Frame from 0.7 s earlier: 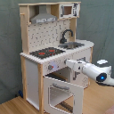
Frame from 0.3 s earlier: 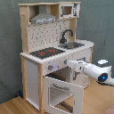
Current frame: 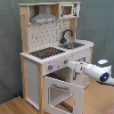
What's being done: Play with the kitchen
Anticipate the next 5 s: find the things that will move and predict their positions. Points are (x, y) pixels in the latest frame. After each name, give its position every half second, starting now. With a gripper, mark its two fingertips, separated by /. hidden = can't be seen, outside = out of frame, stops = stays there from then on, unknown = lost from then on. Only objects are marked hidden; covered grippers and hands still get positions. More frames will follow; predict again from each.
gripper: (68, 61)/(75, 61) (66, 62)/(72, 62) (63, 62)/(69, 63) (63, 62)/(68, 63) (65, 62)/(70, 63) (67, 61)/(72, 64) (67, 62)/(71, 66) (65, 59)/(69, 64) (64, 59)/(68, 64) (66, 61)/(66, 61) (65, 61)/(65, 61)

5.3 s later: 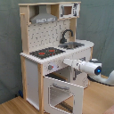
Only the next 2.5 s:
gripper: (65, 61)/(65, 61) (66, 61)/(66, 61) (66, 61)/(66, 61) (66, 61)/(66, 61) (66, 61)/(66, 61) (63, 64)/(69, 60)

